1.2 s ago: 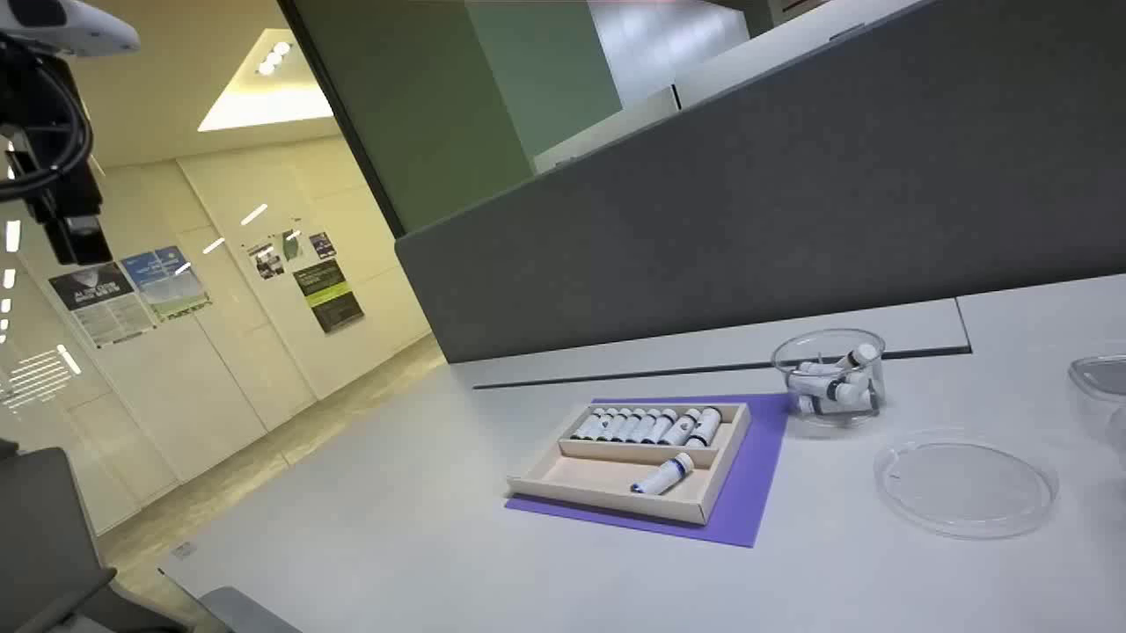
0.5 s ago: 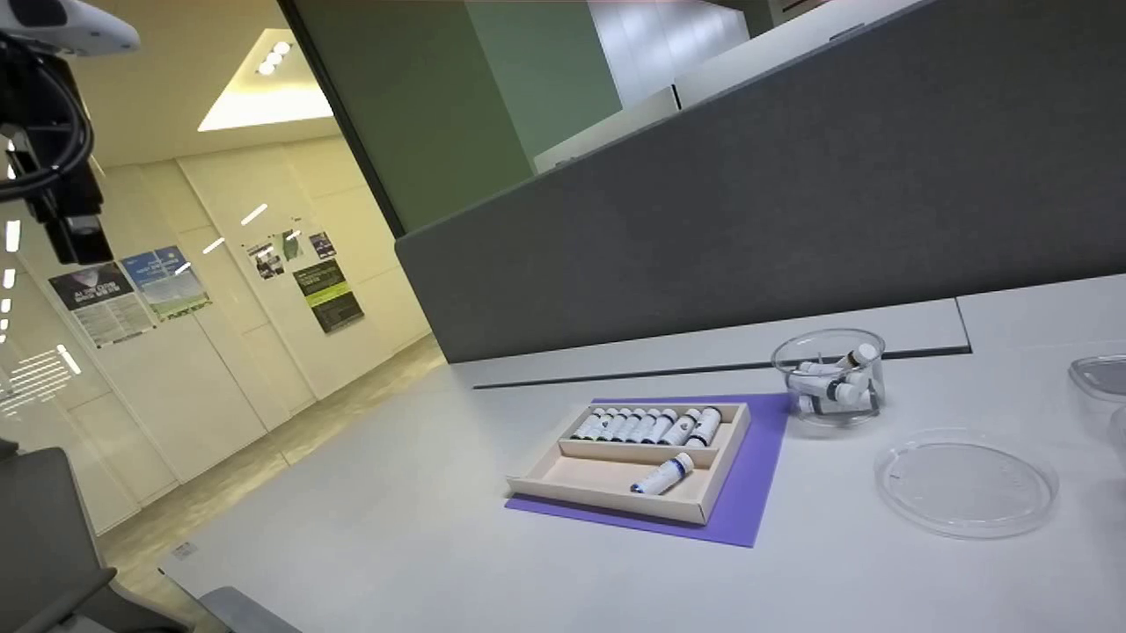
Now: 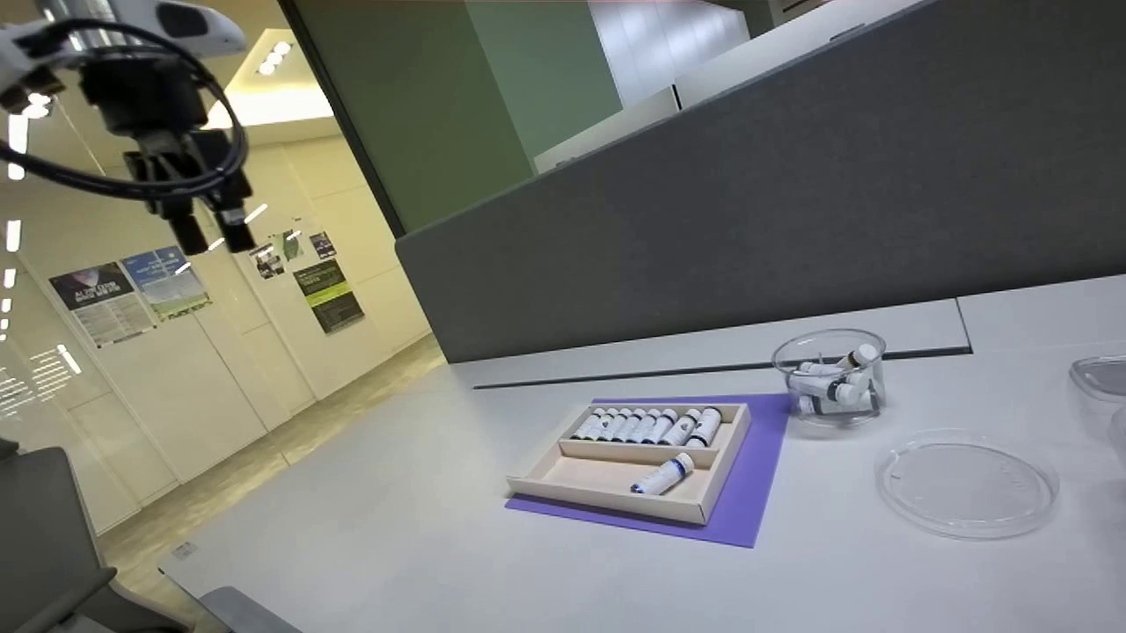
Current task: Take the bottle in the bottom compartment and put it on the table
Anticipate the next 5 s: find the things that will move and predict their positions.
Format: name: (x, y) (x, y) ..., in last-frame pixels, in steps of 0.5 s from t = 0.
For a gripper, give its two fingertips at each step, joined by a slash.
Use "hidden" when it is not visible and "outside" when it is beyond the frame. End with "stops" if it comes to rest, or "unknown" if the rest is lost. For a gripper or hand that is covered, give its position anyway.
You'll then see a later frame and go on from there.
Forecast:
gripper: (242, 247)/(198, 251) (451, 280)/(399, 285) (470, 279)/(419, 284) (482, 286)/(431, 290) (572, 345)/(518, 345) (643, 424)/(584, 418) (662, 435)/(602, 427) (662, 434)/(602, 426) (665, 459)/(604, 451) (669, 485)/(618, 480) (658, 492)/(639, 491)

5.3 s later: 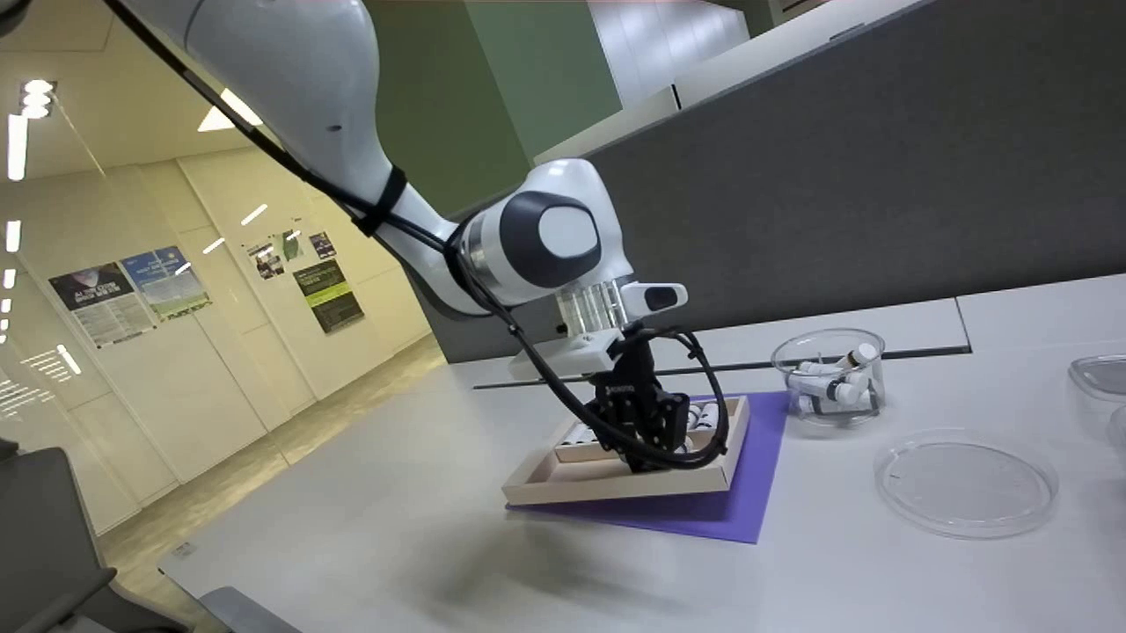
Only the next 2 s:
wooden compartment tray: (633, 452) (645, 461) (656, 469) stops
gripper: (663, 484)/(648, 482) (702, 444)/(686, 442) (724, 456)/(706, 454) (830, 461)/(807, 457) (945, 498)/(917, 491)

